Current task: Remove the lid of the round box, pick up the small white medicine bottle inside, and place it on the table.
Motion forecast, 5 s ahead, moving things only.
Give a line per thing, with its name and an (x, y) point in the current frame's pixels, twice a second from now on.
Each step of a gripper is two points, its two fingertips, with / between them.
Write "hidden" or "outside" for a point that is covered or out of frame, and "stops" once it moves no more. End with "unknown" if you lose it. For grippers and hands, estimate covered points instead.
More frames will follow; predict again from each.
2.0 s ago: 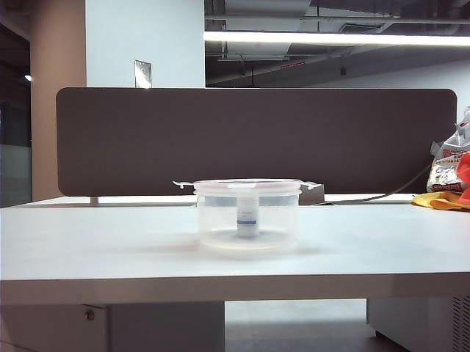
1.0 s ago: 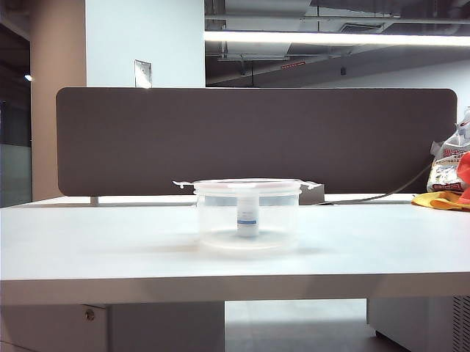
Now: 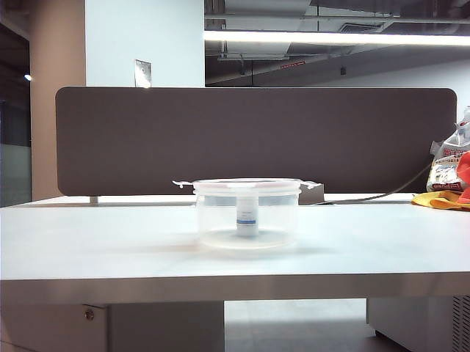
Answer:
clear round plastic lid: (248, 183) (248, 183) (248, 183) (248, 183) (248, 183) (248, 183) (248, 181) (254, 171) (259, 170) (262, 148) (254, 119)
clear round plastic box: (248, 216) (248, 216) (248, 216) (248, 216) (248, 216) (248, 216) (249, 215) (261, 212) (256, 218) (247, 217) (230, 216)
small white medicine bottle: (248, 214) (248, 214) (248, 214) (248, 214) (248, 214) (248, 214) (250, 214) (261, 211) (255, 217) (247, 216) (231, 215)
robot's left gripper: outside (114, 44)/(114, 44) (123, 149)/(137, 135) (130, 146)/(143, 133) (157, 188)/(178, 166) (174, 190)/(190, 170) (186, 189)/(192, 181) (191, 183)/(192, 181) (198, 169)/(199, 167) (214, 118)/(215, 116) (222, 69)/(223, 67)
robot's right gripper: outside (359, 104)/(361, 105) (342, 134)/(352, 141) (333, 145)/(364, 164) (314, 159)/(342, 183) (308, 156)/(333, 178) stops

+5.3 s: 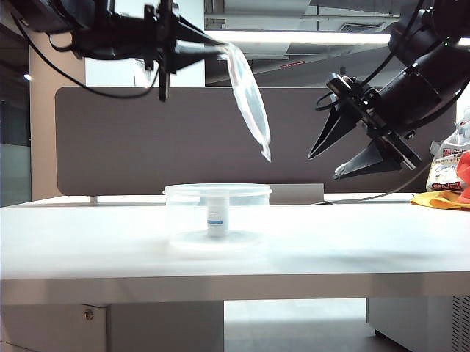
clear round plastic lid: (248, 98) (166, 124) (84, 175) (50, 204) (50, 225) stops
robot's left gripper: (226, 49)/(226, 47) (157, 72)/(158, 70) (102, 147)/(103, 146) (76, 173)/(97, 169) (99, 133)/(124, 128) (111, 35)/(135, 23) outside outside outside outside outside
robot's right gripper: (309, 156)/(333, 177) (307, 157)/(331, 179) (306, 155)/(328, 178) (304, 151)/(326, 175) (252, 91)/(273, 111) (254, 79)/(279, 85) (234, 146)/(259, 150) (195, 165)/(238, 171) (195, 187)/(235, 192) (200, 188)/(227, 191) (200, 202)/(227, 205)

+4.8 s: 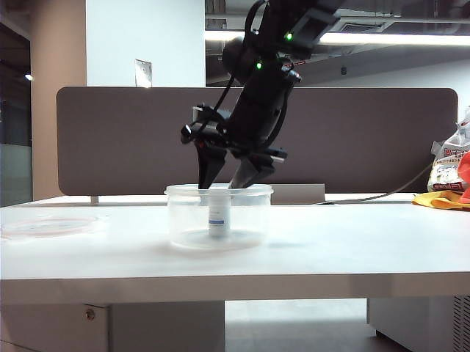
small white medicine bottle: (219, 214) (217, 210) (217, 184) (259, 160) (284, 179) (293, 206) (295, 210) stops
robot's left gripper: outside outside outside outside outside outside outside outside (26, 27)/(32, 25) outside outside
robot's right gripper: (200, 193)/(227, 196) (205, 201)/(223, 203) (201, 169)/(219, 172) (257, 147)/(274, 148) (280, 166)/(297, 167) (281, 199)/(298, 199) (267, 198)/(310, 200) (306, 141)/(317, 141) (335, 90)/(341, 91) (360, 10)/(367, 11) outside

